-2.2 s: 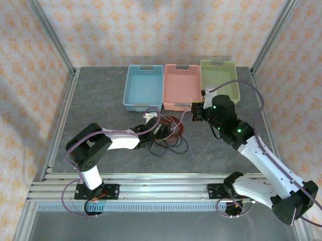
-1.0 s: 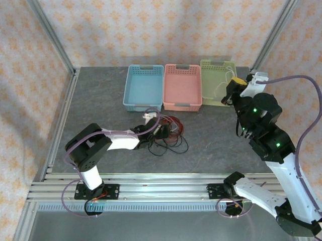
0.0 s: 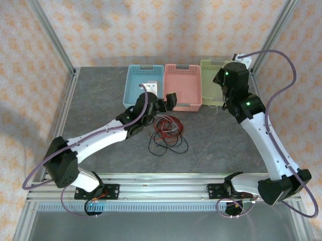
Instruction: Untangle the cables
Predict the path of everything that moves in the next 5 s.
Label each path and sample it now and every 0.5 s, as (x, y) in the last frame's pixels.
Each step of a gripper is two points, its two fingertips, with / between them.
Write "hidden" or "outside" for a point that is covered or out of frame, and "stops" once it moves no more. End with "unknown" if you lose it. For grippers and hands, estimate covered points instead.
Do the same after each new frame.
white cable: (216, 95) (219, 77) (219, 69) (219, 74) (218, 80) (218, 84) stops
robot's left gripper: (154, 93)/(172, 93) (172, 79)/(190, 81) (180, 77)/(197, 79) (181, 83)/(197, 84) (178, 89)/(195, 91) (164, 100)/(181, 103) (153, 117)/(169, 117) (145, 129)/(159, 126) (136, 125)/(146, 118) (137, 123)/(146, 116) (138, 123)/(148, 116)
robot's right gripper: (229, 68)/(229, 68) (232, 51)/(232, 51) (230, 53)/(230, 53) (222, 72)/(226, 74) (219, 75)/(227, 79) (200, 93)/(210, 97) (180, 117)/(188, 118) (170, 128)/(177, 127) (163, 121)/(170, 118) (160, 115)/(167, 112) (161, 115)/(164, 114)

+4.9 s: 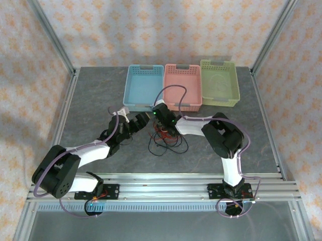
white cable: (167, 124) (166, 123) (166, 118) (170, 116) (181, 117) (201, 108) (217, 94) (220, 87) stops
robot's left gripper: (138, 122)/(148, 116) (138, 121)/(149, 115) (148, 122)/(161, 119) (151, 125)/(164, 122) (155, 121)/(169, 119) (162, 108)/(176, 106) (170, 90)/(185, 90) (181, 84)/(197, 84) (190, 84)/(205, 86) (192, 85)/(207, 86) (186, 94)/(201, 95)
robot's right gripper: (161, 115)/(165, 113) (164, 111)/(164, 111) (166, 103)/(166, 103) (168, 99)/(168, 99) (184, 94)/(184, 94) (211, 85)/(211, 85) (227, 78)/(227, 78) (226, 71)/(226, 71) (223, 71)/(223, 71) (219, 75)/(222, 77) (226, 75)/(228, 76)

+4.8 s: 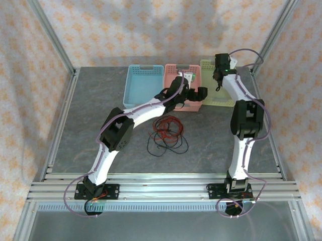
black cable: (168, 144) (168, 144) (168, 144) (168, 144) (168, 144) (168, 144) (168, 144) (168, 144) (167, 142) (167, 137) (167, 135)
robot's left gripper: (190, 88)/(205, 90) (178, 92)/(194, 94) (164, 110)/(179, 112) (154, 120)/(170, 122) (146, 129)/(161, 128) (138, 132)/(151, 129) (134, 132)/(147, 127) (135, 132)/(147, 128) (139, 129)/(151, 126) (150, 122)/(161, 123) (165, 123)/(173, 125)
robot's right gripper: (223, 75)/(226, 77) (223, 79)/(226, 81) (197, 102)/(200, 103) (181, 117)/(184, 117) (179, 127)/(181, 127) (167, 135)/(171, 135) (155, 146)/(162, 142) (157, 145)/(159, 144) (164, 131)/(164, 131) (179, 114)/(179, 114) (176, 114)/(176, 114)

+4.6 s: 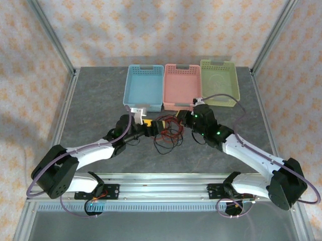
black cable: (167, 136) (167, 135) (167, 134) (167, 129) (166, 126) (162, 121) (155, 108) (149, 82) (143, 61) (144, 65) (149, 69)
robot's left gripper: (153, 121)/(164, 122) (166, 124)/(174, 126) (170, 123)/(170, 123) (164, 111)/(164, 111) (163, 106)/(163, 106) (156, 98)/(156, 98) (144, 85)/(144, 85) (134, 58)/(134, 58) (129, 30)/(129, 30) (130, 30)/(131, 30) (140, 40)/(140, 40)
robot's right gripper: (179, 113)/(179, 113) (175, 114)/(175, 114) (181, 109)/(182, 110) (190, 117)/(197, 119) (168, 132)/(177, 131) (174, 128)/(178, 129) (179, 130)/(182, 131) (180, 132)/(182, 132) (181, 134)/(182, 134) (179, 123)/(188, 125) (180, 96)/(197, 100)

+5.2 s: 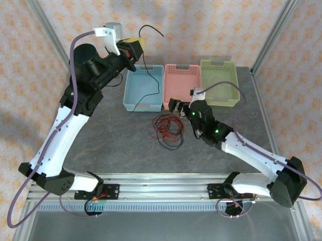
black cable: (149, 68) (150, 69) (151, 71) (155, 75) (165, 74) (174, 74) (177, 76) (177, 80) (178, 85) (179, 88) (179, 89)
robot's left gripper: (141, 39)/(141, 39) (142, 38)/(142, 38) (142, 38)/(142, 38) (140, 37)/(140, 37) (147, 53)/(148, 53) (170, 66)/(170, 66) (177, 74)/(177, 74) (173, 80)/(173, 80) (168, 80)/(168, 80) (167, 81)/(172, 80) (168, 79)/(175, 80)
robot's right gripper: (174, 99)/(192, 99) (162, 102)/(175, 99) (158, 94)/(167, 92) (162, 93)/(164, 92) (178, 82)/(178, 82) (187, 67)/(187, 67) (189, 70)/(190, 70) (188, 76)/(193, 77) (188, 80)/(198, 80) (197, 81)/(208, 82) (199, 87)/(209, 89)

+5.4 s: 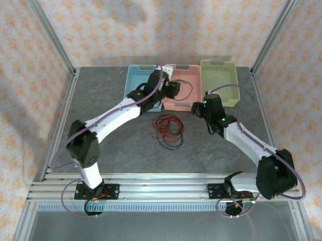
black cable: (170, 131) (170, 131) (170, 131) (170, 131) (170, 131) (172, 129) (175, 122) (179, 113) (184, 104) (187, 93) (186, 81)
black cable: (171, 134) (171, 134) (171, 134) (171, 133) (171, 133) (173, 131) (177, 130) stops
red cable bundle: (168, 128) (168, 128) (168, 128) (168, 128) (169, 128) (171, 127) (174, 126) stops
robot's left gripper: (168, 82)/(177, 84) (153, 116)/(162, 117) (152, 129)/(163, 129) (152, 130)/(162, 130) (153, 129)/(163, 129) (152, 128)/(168, 128) (152, 129)/(168, 129) (152, 129)/(167, 129) (147, 118)/(163, 118) (143, 105)/(159, 103) (153, 92)/(169, 90)
robot's right gripper: (196, 106)/(205, 108) (186, 129)/(192, 130) (182, 139)/(187, 140) (181, 139)/(184, 140) (182, 139)/(183, 139) (183, 130)/(183, 130) (185, 120)/(185, 120) (195, 106)/(195, 106) (206, 101)/(206, 101) (201, 95)/(201, 95) (198, 80)/(198, 80)

